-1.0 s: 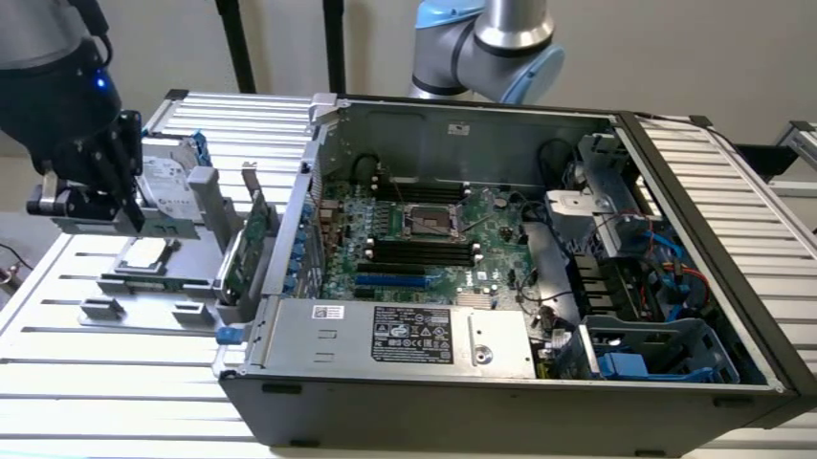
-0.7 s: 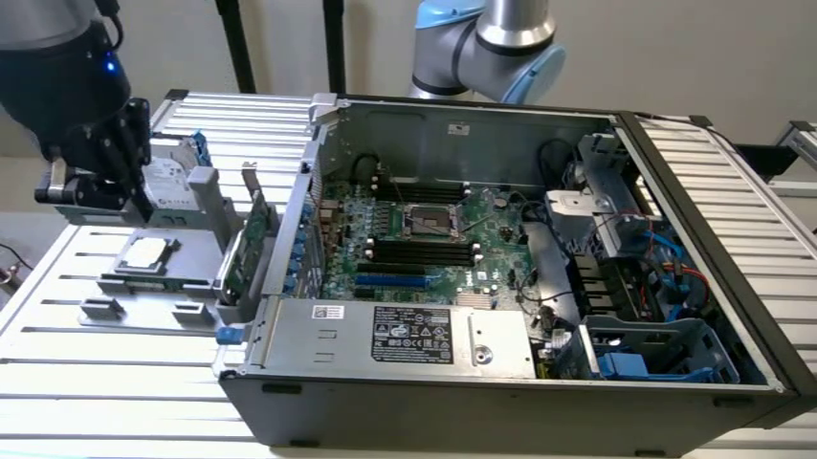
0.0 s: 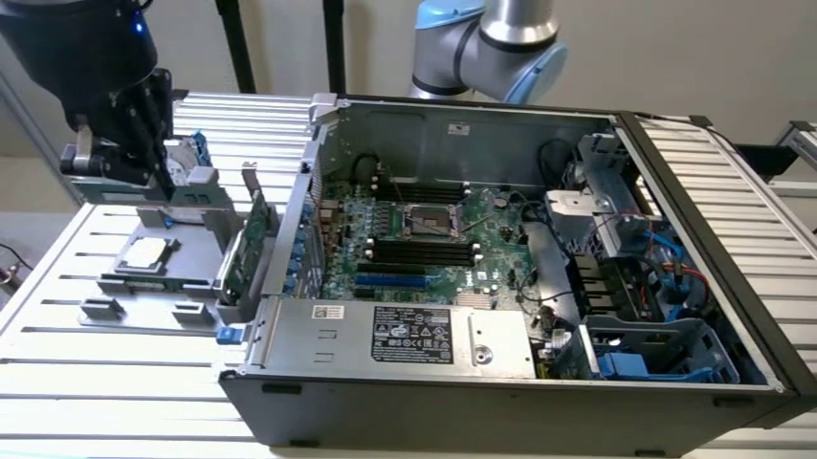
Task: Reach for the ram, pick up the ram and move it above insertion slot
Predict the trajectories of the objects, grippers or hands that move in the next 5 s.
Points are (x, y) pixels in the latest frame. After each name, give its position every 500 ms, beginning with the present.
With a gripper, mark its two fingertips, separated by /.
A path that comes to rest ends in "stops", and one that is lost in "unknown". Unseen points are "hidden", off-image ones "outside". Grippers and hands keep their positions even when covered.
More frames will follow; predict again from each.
green RAM stick: (152, 194) (173, 183) (197, 176) (222, 174) (248, 172) (273, 170) (295, 169) (315, 167) (334, 166) (354, 165) (367, 159)
gripper: (164, 194)/(163, 197) (184, 180)/(182, 183) (209, 174)/(208, 177) (235, 171)/(234, 174) (261, 169)/(261, 171) (287, 168)/(286, 171) (311, 169)/(311, 171) (334, 169)/(334, 172) (353, 168)/(353, 171) (367, 164)/(367, 167) (378, 158)/(378, 161)

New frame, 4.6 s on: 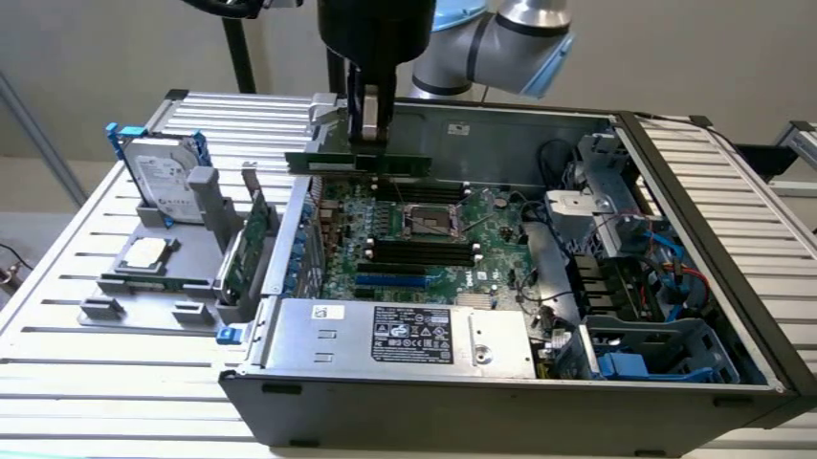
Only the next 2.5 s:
green RAM stick: (357, 164) (369, 158) (381, 154) (393, 153) (406, 153) (418, 152)
gripper: (369, 163)/(369, 166) (380, 157)/(380, 160) (392, 152)/(392, 154) (406, 149)/(406, 152) (418, 149)/(418, 152) (428, 150)/(428, 153)

